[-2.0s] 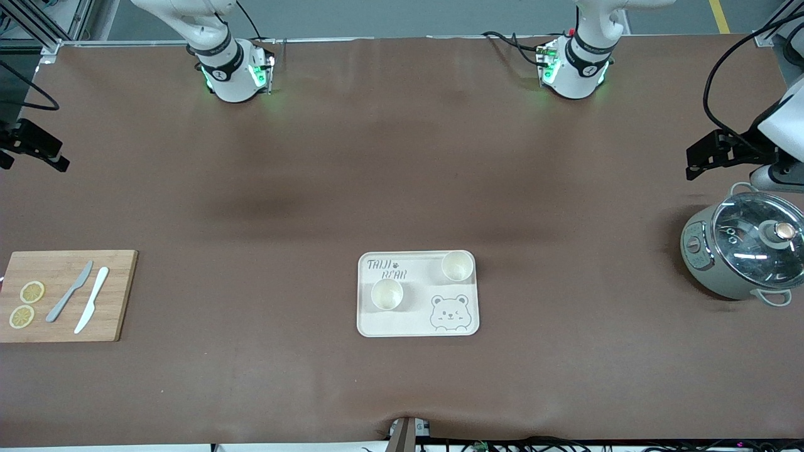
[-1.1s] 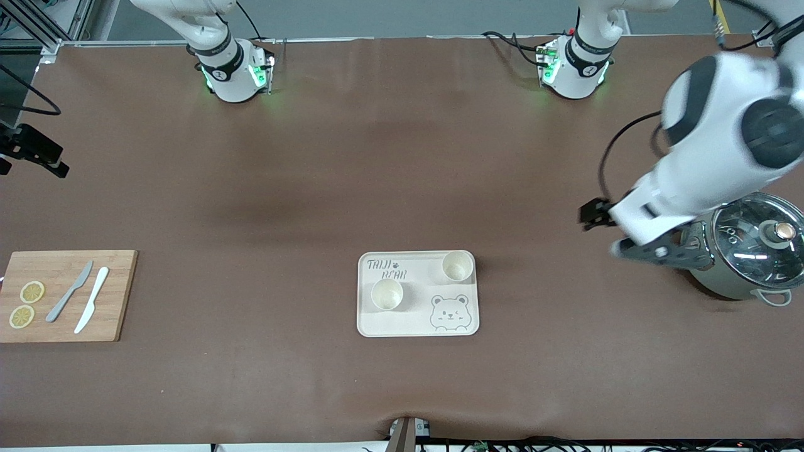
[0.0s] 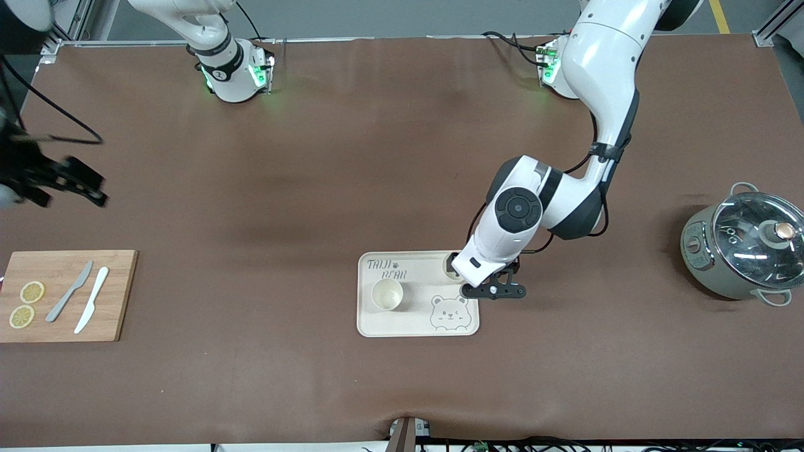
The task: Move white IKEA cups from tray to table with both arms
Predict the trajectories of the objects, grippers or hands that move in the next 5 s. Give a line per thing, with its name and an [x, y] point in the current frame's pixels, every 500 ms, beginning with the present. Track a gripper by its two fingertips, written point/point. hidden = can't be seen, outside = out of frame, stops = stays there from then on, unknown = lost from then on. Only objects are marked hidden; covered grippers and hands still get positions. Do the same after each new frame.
white cup: [457, 265] [457, 265] [457, 265] [457, 265] [457, 265] [459, 266] [466, 269] [506, 278] [570, 272] [603, 259] [602, 258]
robot's left gripper: [458, 273]/[495, 274] [457, 273]/[492, 274] [455, 269]/[490, 270] [456, 268]/[490, 268] [455, 269]/[489, 269] [457, 271]/[485, 270] [472, 274]/[475, 274] [514, 286]/[516, 286] [583, 280]/[584, 280] [613, 267]/[614, 268] [610, 266]/[611, 266]
robot's right gripper: [51, 202]/[102, 202] [196, 266]/[237, 272] [289, 282]/[326, 289] [315, 289]/[351, 296] [339, 287]/[374, 292] [346, 290]/[380, 295] [350, 291]/[384, 295] [355, 294]/[387, 298] [354, 295]/[387, 298] [356, 296]/[386, 300] [366, 299]/[377, 300]

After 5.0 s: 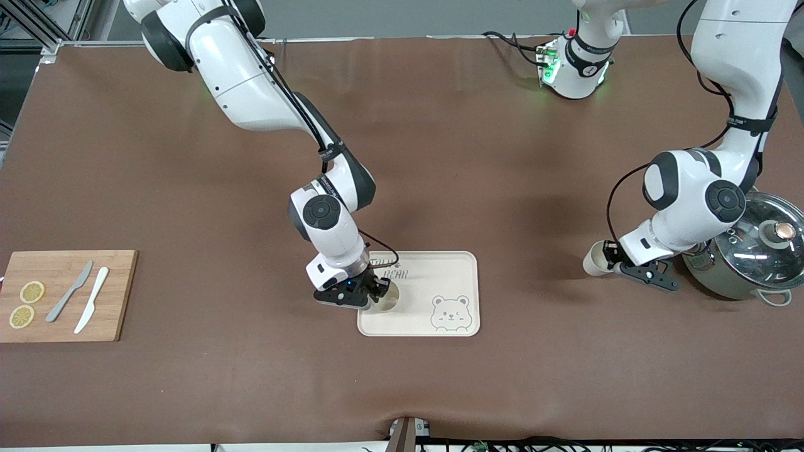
white cup: [383, 295] [379, 295] [379, 295] [346, 291] [301, 285] [259, 284] [217, 282] [183, 282] [195, 287] [207, 291] [216, 295]
robot's left gripper: [610, 267]/[611, 267] [606, 259]/[608, 260] [606, 256]/[607, 256] [606, 257]/[608, 257] [599, 255]/[623, 263] [627, 237]/[665, 250] [655, 254]/[697, 262] [675, 257]/[719, 262] [620, 239]/[666, 247] [628, 240]/[675, 248] [626, 232]/[674, 241]
robot's right gripper: [366, 299]/[378, 300] [371, 300]/[373, 301] [371, 301]/[373, 301] [369, 302]/[371, 303] [295, 287]/[297, 287] [211, 272]/[213, 272] [181, 282]/[183, 282] [168, 291]/[169, 291] [195, 299]/[197, 299] [201, 302]/[203, 302] [205, 304]/[207, 303]

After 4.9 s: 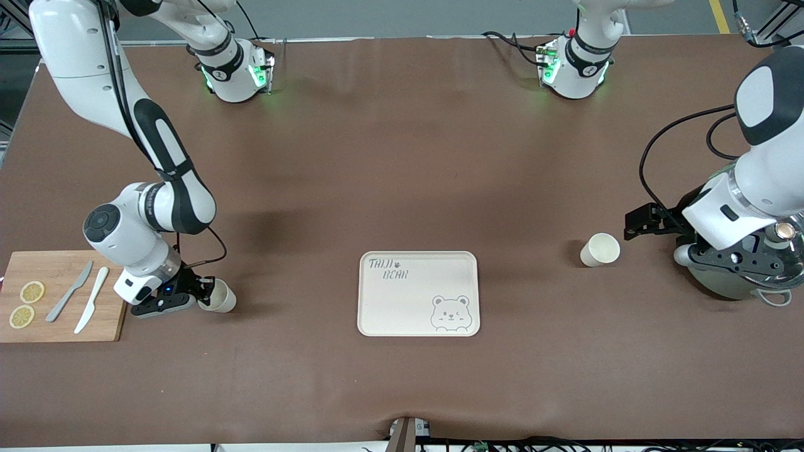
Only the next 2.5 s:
robot's left gripper: [627, 236]/[675, 244] [621, 226]/[670, 232] [623, 223]/[673, 228] [625, 215]/[678, 221] stops
robot's right gripper: [205, 304]/[207, 303] [193, 307]/[213, 303] [163, 308]/[198, 298] [94, 272]/[136, 263] [30, 195]/[83, 191] [9, 180]/[62, 179]

